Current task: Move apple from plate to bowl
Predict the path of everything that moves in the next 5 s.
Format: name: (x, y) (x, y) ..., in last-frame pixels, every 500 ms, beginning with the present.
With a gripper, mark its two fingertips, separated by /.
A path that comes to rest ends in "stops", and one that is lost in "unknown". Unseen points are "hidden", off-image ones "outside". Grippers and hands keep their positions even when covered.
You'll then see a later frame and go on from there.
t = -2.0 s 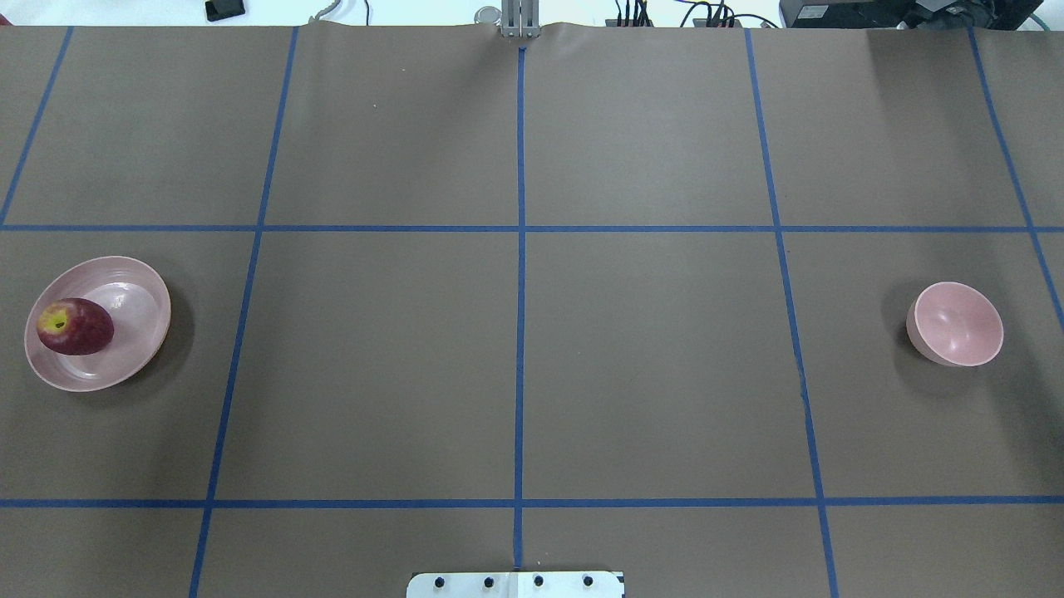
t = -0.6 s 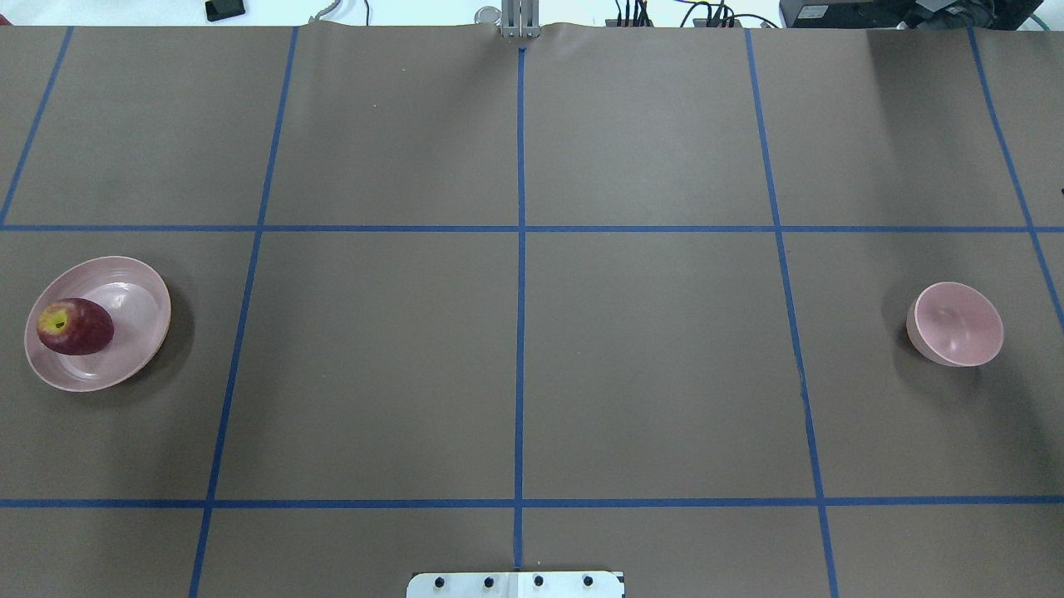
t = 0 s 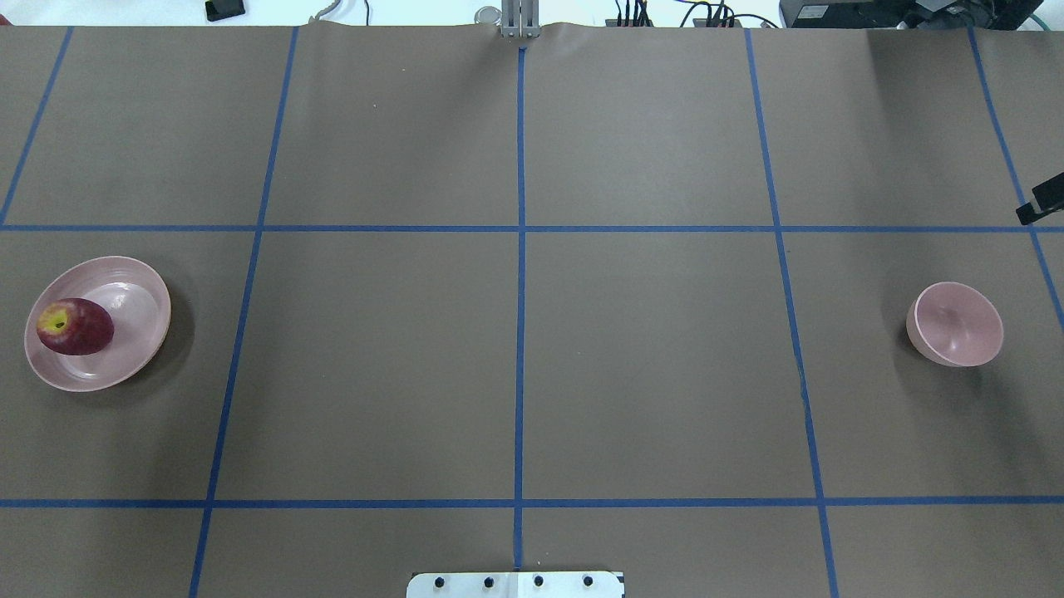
pink bowl: (954, 324) (954, 324) (954, 324) (947, 327) (911, 282) (760, 246) (585, 269) (542, 295) (521, 310) stops
robot's right gripper: (1022, 221)/outside (994, 281)/(1050, 273) (961, 321)/(1002, 316) (970, 331)/(972, 331) (928, 285)/(930, 285) (788, 248)/(790, 248) (620, 280)/(623, 281) (563, 309)/(566, 310) (551, 317)/(561, 318) (533, 273)/(585, 283) (658, 189)/(723, 192)

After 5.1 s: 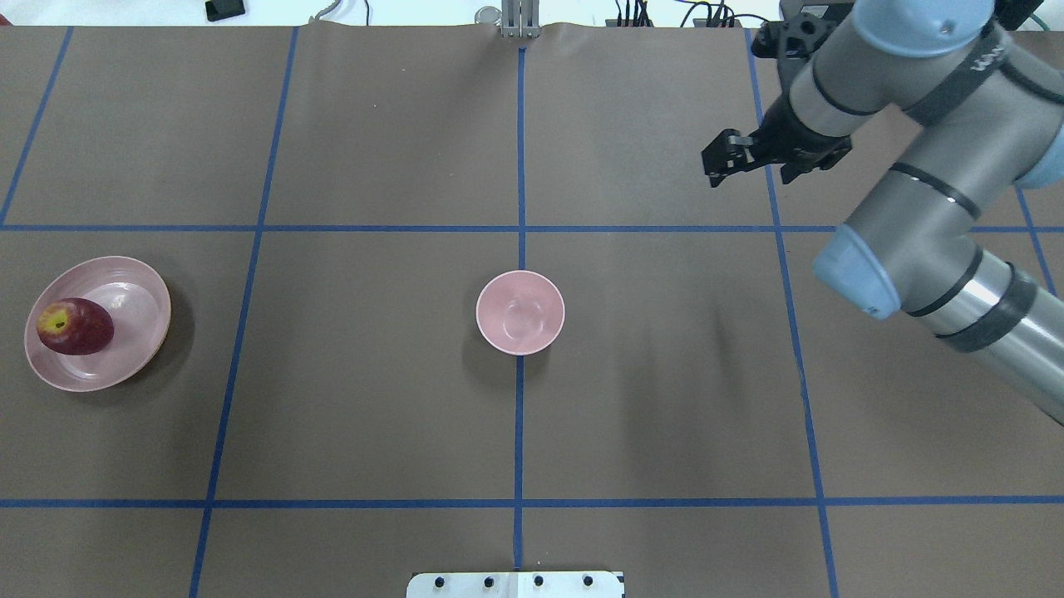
red apple: (75, 326) (75, 326) (75, 326) (75, 326) (75, 326) (80, 323) (91, 317) (103, 311) (235, 303) (386, 294) (494, 289)
robot's left gripper: outside outside/(36, 251) (20, 265)/(75, 284) (32, 292)/(86, 313) (40, 309)/(93, 330) (45, 317)/(98, 337) (55, 321)/(106, 340) (79, 312)/(123, 330) (160, 266)/(212, 279) (351, 290)/(408, 291) (466, 293)/(523, 288)
robot's right gripper: (714, 181)/(780, 178) (961, 185)/(1023, 165) outside outside stops

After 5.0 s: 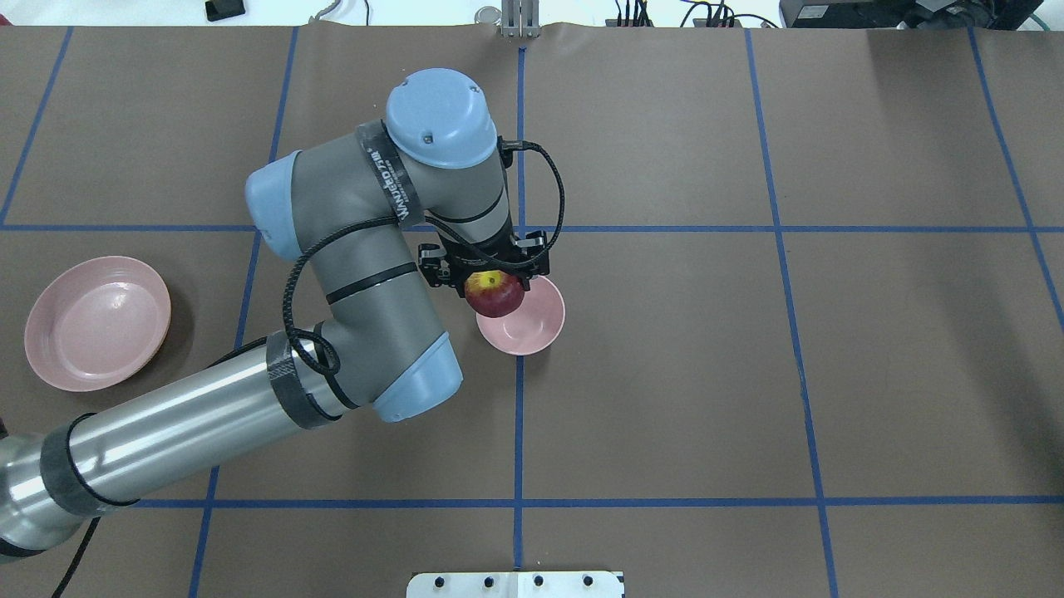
red apple: (494, 289) (524, 305) stops
robot's left gripper: (466, 293)/(523, 288) (503, 310)/(558, 304) (503, 312)/(556, 306) (498, 311)/(560, 305) (469, 305)/(536, 299) (286, 278)/(355, 286) (37, 214)/(105, 231) outside outside outside outside

